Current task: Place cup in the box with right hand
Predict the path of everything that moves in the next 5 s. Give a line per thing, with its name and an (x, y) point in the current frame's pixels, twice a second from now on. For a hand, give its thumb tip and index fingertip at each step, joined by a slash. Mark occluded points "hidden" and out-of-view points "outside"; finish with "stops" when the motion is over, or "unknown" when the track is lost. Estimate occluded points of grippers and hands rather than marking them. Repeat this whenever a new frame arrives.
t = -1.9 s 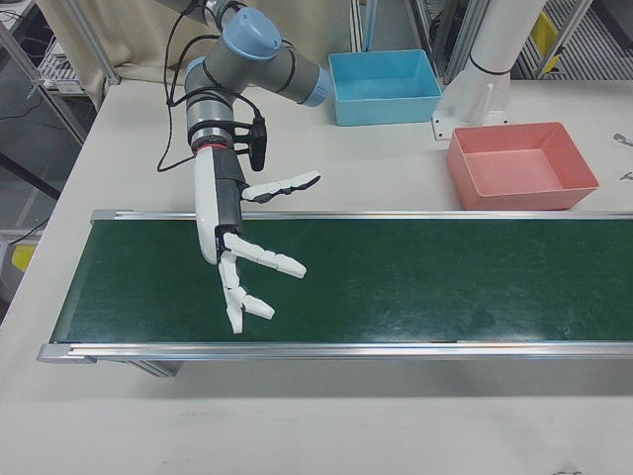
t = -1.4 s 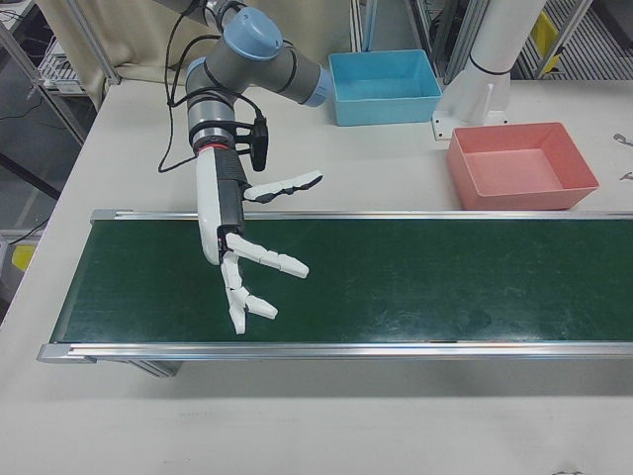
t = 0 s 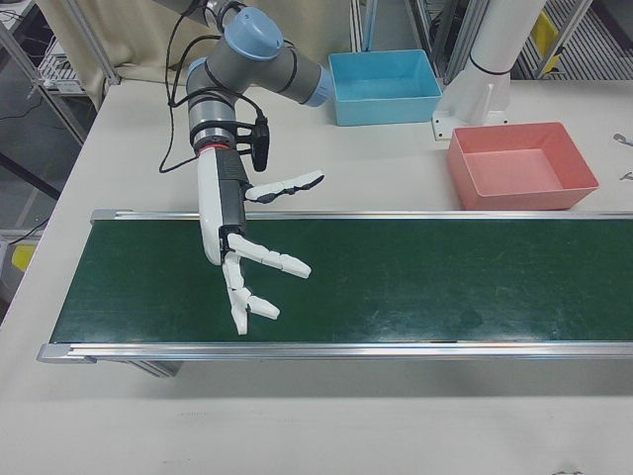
white five-fingered robot hand: (323, 175)/(310, 272) (322, 176)/(308, 273) (321, 177)/(306, 274) (316, 177)/(298, 275) (309, 177)/(288, 277) (302, 176)/(277, 279) (303, 171)/(279, 275) (309, 165)/(288, 271) (314, 168)/(296, 272) (320, 171)/(304, 273) (323, 170)/(309, 271)

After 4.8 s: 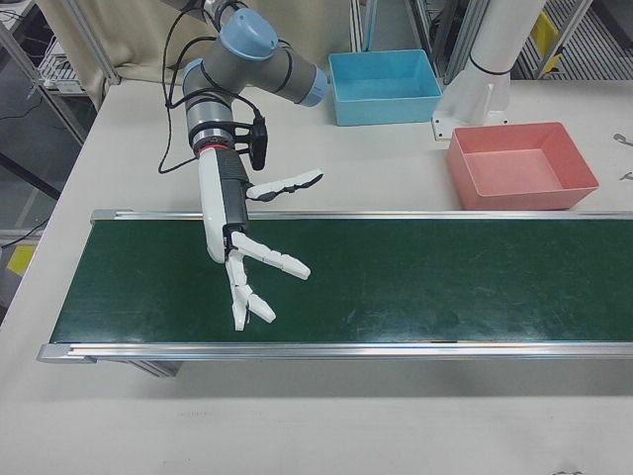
white five-fingered robot hand: (322, 173)/(309, 274) (323, 165)/(309, 268) (305, 159)/(286, 264) (282, 153)/(257, 258) (284, 144)/(263, 245) (287, 135)/(269, 232) (303, 133)/(295, 225) (334, 142)/(340, 228) (350, 150)/(364, 236) (354, 174)/(366, 262) (362, 201)/(363, 289)

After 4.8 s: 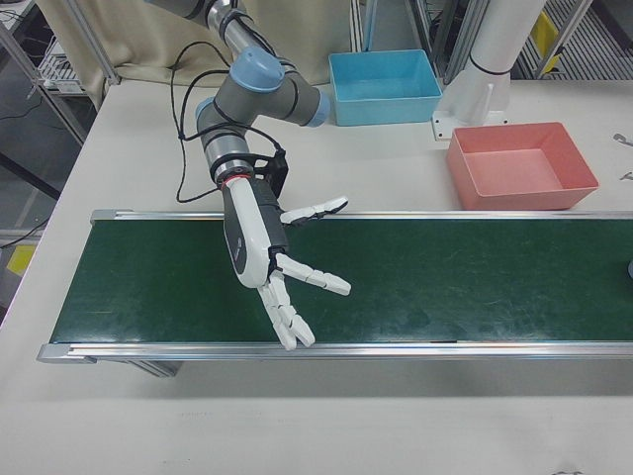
white five-fingered robot hand: (347, 201)/(349, 290) (378, 200)/(379, 288) (410, 200)/(410, 286) (409, 200)/(408, 284) (404, 201)/(403, 283) (401, 201)/(399, 282) (401, 200)/(399, 287) (404, 197)/(403, 285) (407, 193)/(407, 280) (405, 194)/(404, 280) (399, 198)/(396, 282)

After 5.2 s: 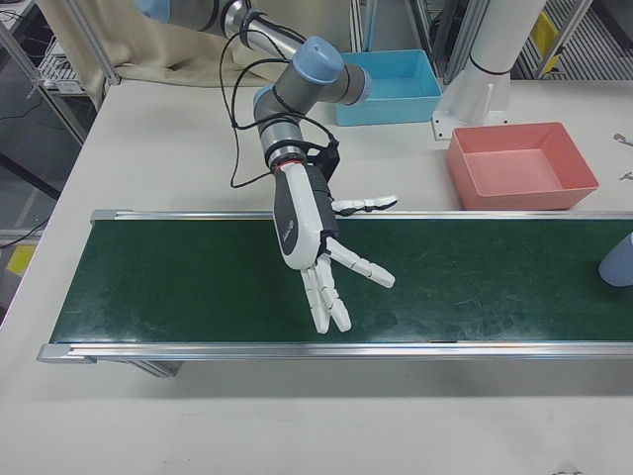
blue plastic cup: (626, 261) (625, 260) (623, 259) (621, 258) (620, 258) (618, 257) (615, 257) (613, 256) (610, 256) (608, 256) (605, 256)
white five-fingered robot hand: (397, 200)/(393, 283) (388, 201)/(381, 286) (385, 199)/(377, 285) (384, 195)/(379, 282) (384, 190)/(381, 279) (384, 188)/(378, 283) (385, 189)/(371, 292) (386, 189)/(363, 300) (387, 187)/(371, 297) (390, 185)/(383, 291) (393, 185)/(391, 284)

